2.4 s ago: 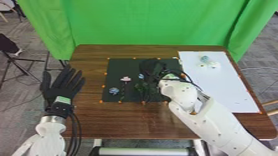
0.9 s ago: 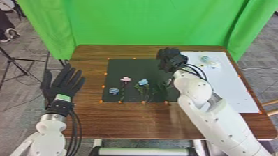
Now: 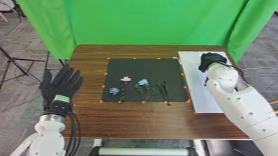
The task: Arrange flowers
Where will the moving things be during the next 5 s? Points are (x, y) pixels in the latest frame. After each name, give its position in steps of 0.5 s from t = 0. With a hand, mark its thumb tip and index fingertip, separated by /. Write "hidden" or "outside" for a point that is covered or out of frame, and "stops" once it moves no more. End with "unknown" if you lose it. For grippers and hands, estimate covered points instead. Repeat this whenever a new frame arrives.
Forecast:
small white daisy: hidden hidden hidden (154, 78) (149, 81) (151, 86) (151, 85) (150, 83) (151, 84) stops
right hand: (203, 70)/(200, 67) (202, 73)/(198, 70) (196, 75)/(191, 70) (159, 81)/(156, 76) (153, 84)/(151, 78) (153, 87)/(150, 82) (153, 87)/(150, 81) (156, 86)/(151, 78) (154, 87)/(150, 80) (163, 79)/(158, 73) (172, 71)/(166, 67)

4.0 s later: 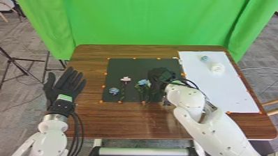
large white flower head: (217, 68) (217, 68) (217, 68) (217, 68) (217, 68) (217, 69) (208, 68) (170, 68) (166, 75) (162, 81) (164, 81)
right hand: (154, 87)/(150, 80) (163, 79)/(158, 73) (172, 71)/(166, 67) (187, 65)/(180, 62) (218, 68)/(211, 62) (220, 72)/(216, 70) (210, 69)/(205, 66) (178, 69)/(171, 65) (173, 74)/(167, 71) (167, 79)/(162, 78) (169, 79)/(163, 77)

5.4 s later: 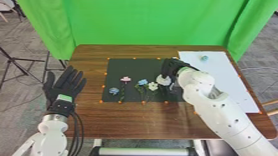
round blue-green flower head: (205, 59) (205, 59) (205, 59) (205, 59) (207, 65) (200, 65) (187, 78) (177, 87) (173, 89) stops
left hand: (50, 72)/(71, 66) (50, 72)/(71, 67) (50, 72)/(71, 66) (52, 71)/(72, 65) (52, 71)/(72, 65) (49, 71)/(70, 65) (49, 71)/(70, 64) (49, 71)/(70, 65) (49, 72)/(69, 66) (46, 71)/(67, 65) (33, 70)/(57, 62)
right hand: (170, 78)/(164, 76) (175, 68)/(166, 65) (207, 64)/(199, 59) (209, 63)/(205, 63) (209, 65)/(204, 65) (203, 65)/(198, 64) (190, 78)/(185, 75) (181, 86)/(175, 83) (177, 87)/(171, 84) (181, 80)/(175, 76) (195, 59)/(195, 49)

